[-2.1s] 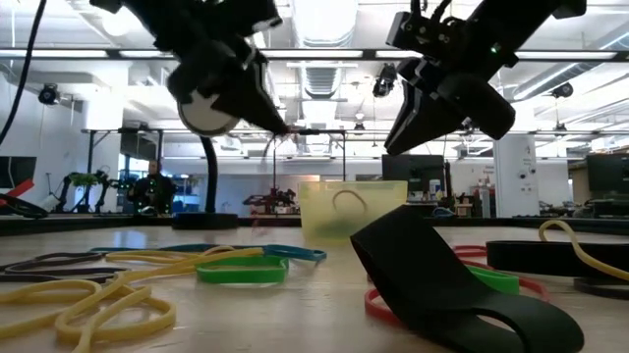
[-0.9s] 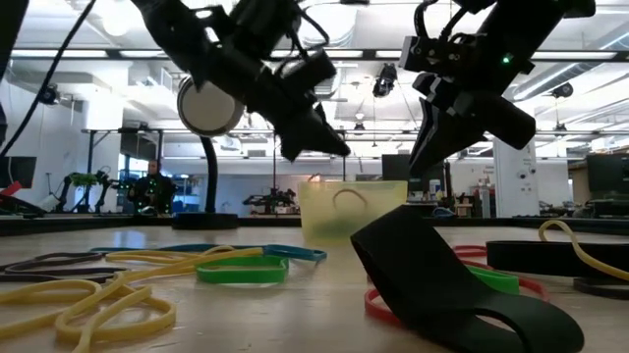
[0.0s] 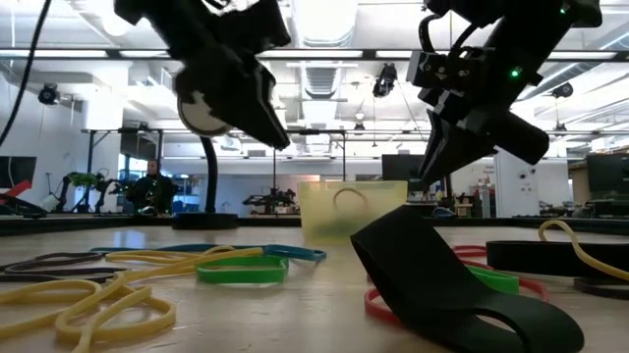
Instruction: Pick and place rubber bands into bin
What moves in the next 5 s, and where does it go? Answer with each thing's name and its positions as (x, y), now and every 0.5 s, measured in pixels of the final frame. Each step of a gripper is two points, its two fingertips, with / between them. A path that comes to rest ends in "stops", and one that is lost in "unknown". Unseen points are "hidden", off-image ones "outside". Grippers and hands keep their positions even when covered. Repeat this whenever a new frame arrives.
wide black rubber band: (564, 259) (564, 259) (564, 259) (564, 259) (564, 259) (564, 259) (564, 256) (507, 165) (555, 132) (493, 132) (431, 132)
long yellow rubber band: (586, 250) (586, 250) (586, 250) (586, 250) (586, 250) (587, 251) (591, 253) (496, 169) (575, 204) (571, 224) (566, 243)
robot's left gripper: (286, 144)/(283, 147) (267, 156)/(262, 159) (263, 160)/(259, 162) (266, 157)/(262, 159) (268, 156)/(263, 158) (270, 154)/(266, 155) (270, 154)/(266, 156) (267, 158)/(263, 160) (266, 160)/(262, 162) (271, 156)/(267, 158) (275, 154)/(272, 155)
robot's right gripper: (425, 182)/(423, 178) (465, 198)/(458, 198) (515, 163)/(501, 166) (511, 233)/(498, 231) (505, 235)/(492, 233) (505, 259)/(492, 255) (494, 254)/(493, 253) (439, 90)/(439, 90) (474, 86)/(474, 86) (475, 98)/(475, 98) (418, 54)/(418, 54)

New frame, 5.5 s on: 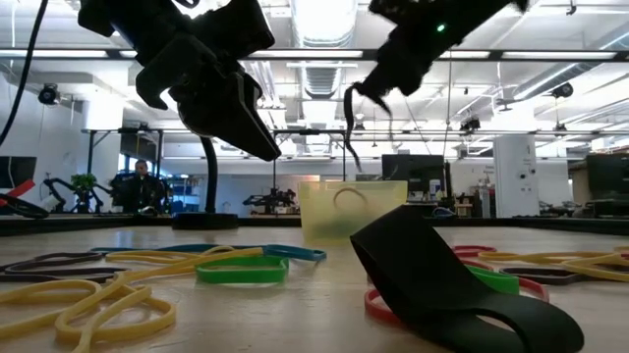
wide black rubber band: (369, 132) (358, 163) (347, 203) (346, 223) stops
thin blue rubber band: (165, 250) (165, 250) (165, 250) (165, 250) (165, 250) (165, 250) (167, 248) (226, 215) (300, 157) (332, 160) (339, 192)
robot's left gripper: (275, 155)/(271, 156) (271, 159)/(267, 161) (271, 160)/(267, 162) (236, 185)/(229, 186) (231, 204)/(223, 204) (212, 252)/(204, 256) (205, 253)/(205, 253) (257, 192)/(257, 192) (316, 118)/(316, 118) (331, 115)/(331, 115) (339, 126)/(340, 127)
robot's right gripper: (359, 95)/(359, 95) (342, 154)/(342, 154) (343, 164)/(344, 161) (373, 142)/(370, 144) (409, 112)/(399, 117) (456, 86)/(443, 94) (455, 87)/(446, 92) (465, 116)/(458, 118) (464, 126)/(458, 128) stops

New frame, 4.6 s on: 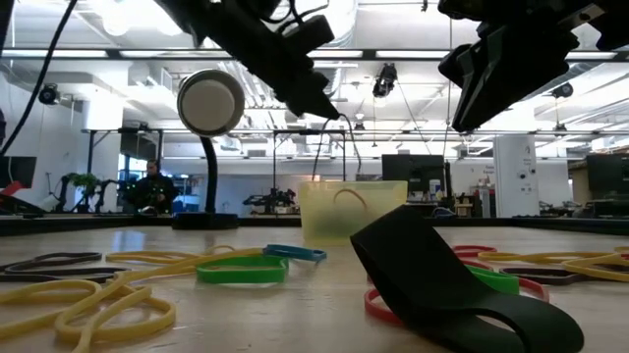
thin blue rubber band: (336, 164) (340, 199) (341, 219) stops
green rubber band: (470, 280) (470, 280) (470, 280) (470, 280) (470, 280) (470, 280) (470, 280) (470, 280) (464, 279) (408, 194) (367, 160)
robot's left gripper: (333, 115)/(333, 115) (340, 133)/(341, 135) (339, 144)/(343, 148) (317, 138)/(317, 140) (276, 134)/(266, 136) (267, 146)/(257, 148) (265, 146)/(256, 148) (267, 145)/(257, 147) (267, 145)/(257, 147) (259, 156)/(249, 159) (259, 157)/(249, 160)
robot's right gripper: (464, 129)/(458, 130) (459, 129)/(454, 130) (467, 143)/(462, 143) (462, 162)/(457, 162) (455, 152)/(443, 154) (420, 244)/(406, 241) (412, 239)/(386, 233) (394, 276)/(371, 266) (392, 266)/(391, 266) (373, 144)/(373, 144) (351, 111)/(351, 111)

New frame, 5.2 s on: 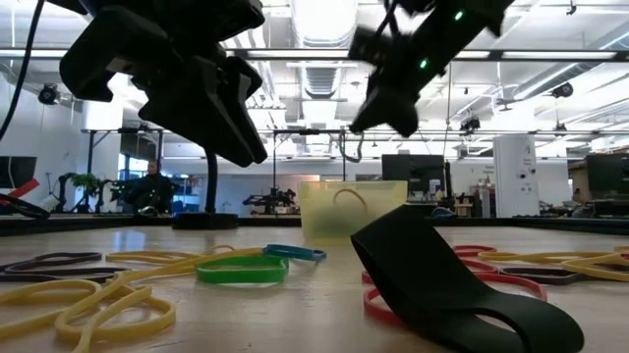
green rubber band: (351, 146) (345, 204) (345, 220) stops
teal blue rubber band: (278, 253) (278, 253) (278, 253) (278, 253) (278, 253) (278, 253) (278, 253) (279, 250) (285, 235) (291, 217) (307, 179)
robot's left gripper: (260, 158)/(249, 161) (259, 159)/(249, 163) (257, 162)/(247, 165) (266, 185)/(253, 190) (271, 222)/(259, 230) (268, 225)/(255, 234) (264, 238)/(251, 248) (272, 256)/(264, 262) (271, 242)/(271, 242) (285, 176)/(285, 176) (300, 113)/(300, 113)
robot's right gripper: (352, 132)/(352, 132) (346, 177)/(346, 176) (352, 164)/(353, 158) (364, 131)/(358, 132) (385, 107)/(375, 110) (390, 103)/(382, 106) (392, 101)/(384, 104) (392, 101)/(383, 104) (393, 104)/(386, 107) (396, 108)/(390, 110) (402, 114)/(395, 116)

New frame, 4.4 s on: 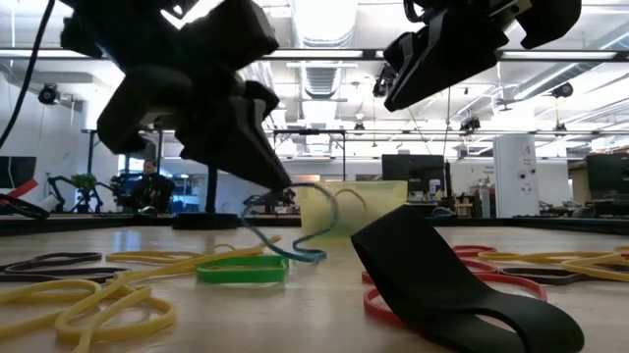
teal blue rubber band: (290, 223) (297, 194) (350, 121) (349, 161) (345, 202) (344, 216) stops
robot's left gripper: (282, 186)/(282, 186) (295, 125)/(295, 125) (331, 58)/(331, 58) (342, 99)/(342, 99) (343, 148)/(343, 149) (335, 144)/(336, 147) (304, 126)/(302, 129) (298, 128)/(296, 130) (297, 129)/(295, 132) (289, 143)/(286, 147) (289, 142)/(286, 145)
robot's right gripper: (396, 108)/(389, 110) (401, 113)/(394, 115) (407, 120)/(401, 121) (426, 135)/(419, 136) (428, 137)/(421, 138) (444, 163)/(438, 164) (487, 203)/(475, 205) (575, 254)/(557, 257) (569, 253)/(554, 254) (550, 260)/(537, 260) (559, 259)/(545, 259)

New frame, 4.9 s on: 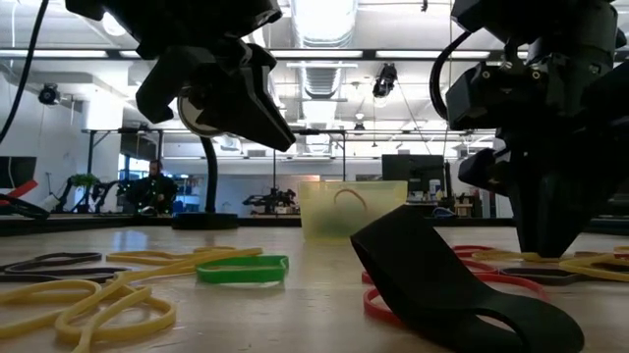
long yellow rubber band: (560, 263) (559, 260) (559, 257) (522, 231) (435, 173) (378, 146) (362, 175) (355, 206) (352, 217) stops
robot's left gripper: (289, 142)/(286, 145) (289, 141)/(286, 145) (289, 141)/(286, 145) (289, 142)/(286, 145) (288, 143)/(285, 147) (282, 150)/(279, 154) (280, 154)/(277, 158) (280, 154)/(277, 157) (251, 177)/(245, 180) (187, 204)/(178, 206) (200, 225)/(190, 227)
robot's right gripper: (552, 262)/(539, 262) (562, 267)/(547, 267) (556, 273)/(555, 273) (511, 190)/(511, 190) (398, 78)/(398, 78) (370, 84)/(370, 84) (357, 132)/(357, 132) (365, 174)/(364, 173) (362, 156)/(358, 154) (386, 128)/(375, 131) (426, 148)/(413, 151)

